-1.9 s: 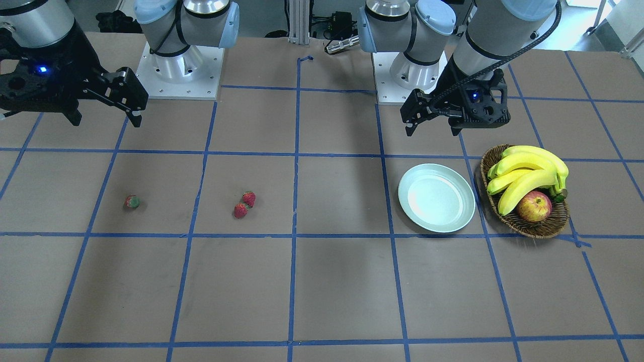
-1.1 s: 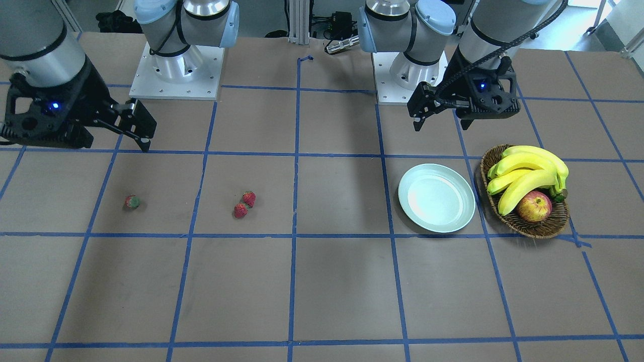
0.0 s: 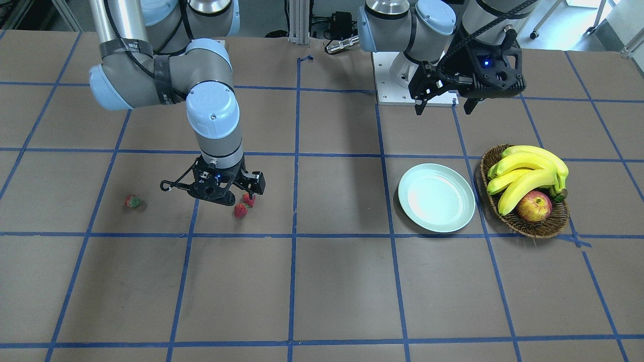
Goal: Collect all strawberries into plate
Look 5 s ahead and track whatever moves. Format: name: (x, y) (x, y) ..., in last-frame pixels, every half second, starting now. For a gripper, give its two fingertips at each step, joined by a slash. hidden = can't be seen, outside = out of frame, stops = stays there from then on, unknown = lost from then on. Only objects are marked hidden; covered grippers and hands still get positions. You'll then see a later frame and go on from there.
red strawberry: (249, 199) (249, 199) (249, 201) (255, 201) (263, 200) (284, 200) (305, 200) (326, 199) (340, 199) stops
robot's right gripper: (250, 195)/(214, 187) (259, 200)/(227, 192) (260, 203)/(235, 197) (255, 203)/(243, 200) (267, 203)/(255, 200) (298, 202)/(287, 200) (340, 206)/(328, 204) (347, 202)/(335, 201) (350, 201)/(326, 198) (321, 215)/(285, 208) (254, 223)/(219, 213)

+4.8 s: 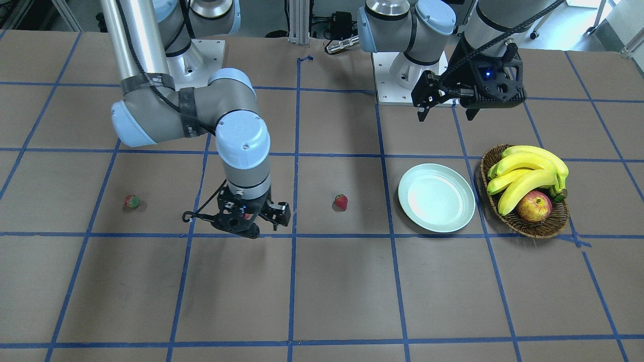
red strawberry: (243, 212) (243, 212) (243, 212) (262, 211) (298, 210) (319, 207) stops
robot's right gripper: (277, 225)/(241, 215) (249, 218)/(217, 209) (257, 215)/(231, 209) (252, 216)/(240, 213) (300, 216)/(287, 214) (331, 207)/(318, 206) (338, 204)/(316, 202) (317, 208)/(282, 204) (238, 215)/(198, 212) (167, 212)/(127, 216) (152, 204)/(115, 210)

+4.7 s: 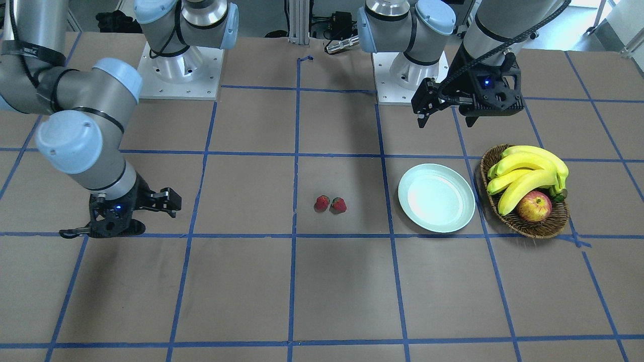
strawberry with green cap: hidden hidden hidden hidden (133, 208) hidden hidden hidden hidden hidden (330, 213)
robot's right gripper: (155, 207)/(116, 213) (151, 203)/(116, 209) (148, 203)/(121, 208) (139, 204)/(126, 207) (151, 212)/(137, 213) (243, 218)/(230, 217) (321, 219)/(308, 219) (341, 212)/(328, 213) (338, 211)/(326, 211) (340, 212)/(325, 212) (348, 208)/(313, 210)

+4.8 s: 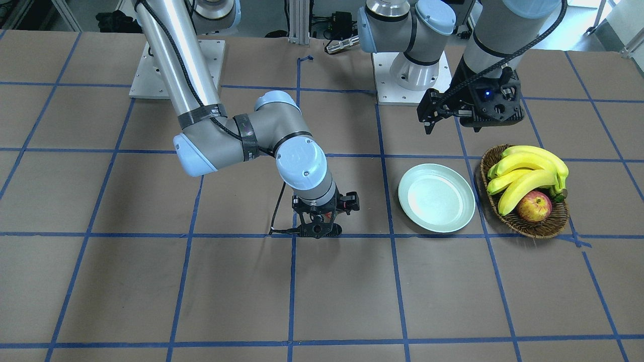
robot's left gripper: (473, 129)/(429, 132) (475, 131)/(430, 134) (476, 137)/(432, 140) (452, 159)/(410, 159) (414, 184)/(375, 180) (382, 196)/(346, 189) (366, 206)/(333, 193) (358, 215)/(330, 199) (348, 213)/(328, 201) (338, 208)/(335, 206) (339, 210)/(338, 210)
robot's right gripper: (347, 210)/(316, 212) (336, 200)/(298, 203) (262, 171)/(217, 173) (215, 151)/(163, 150) (208, 130)/(155, 128) (206, 118)/(153, 116) (201, 115)/(146, 113) (187, 116)/(130, 114) stops

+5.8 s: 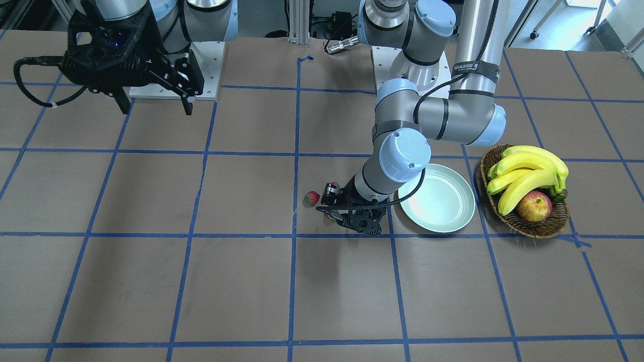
strawberry with green cap: (330, 214) hidden hidden hidden (330, 215) (348, 224) (392, 211) (442, 193) (447, 186) (445, 182) (444, 180)
robot's left gripper: (352, 217)/(328, 210) (355, 214)/(322, 219) (348, 211)/(319, 220) (337, 211)/(323, 215) (334, 213)/(324, 216) (352, 221)/(341, 224) (420, 212)/(407, 213) (451, 189)/(440, 190) (453, 195)/(441, 195) (464, 192)/(431, 194) (423, 192)/(388, 192)

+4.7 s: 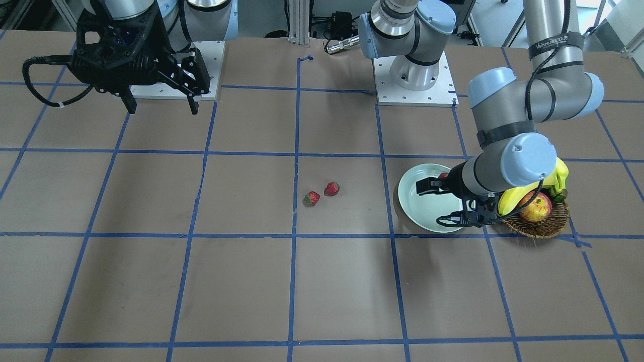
red strawberry: (331, 189) (331, 189) (331, 189) (331, 189) (331, 189) (331, 189) (331, 189) (349, 194) (380, 193) (413, 191) (443, 189)
robot's left gripper: (454, 192)/(421, 192) (405, 190)/(370, 189) (373, 187)/(338, 182) (352, 194)/(319, 186) (349, 191)/(317, 183) (348, 189)/(318, 182) (338, 189)/(326, 186) (349, 194)/(336, 192) (416, 202)/(403, 202) (454, 195)/(441, 196) (466, 190)/(436, 192)

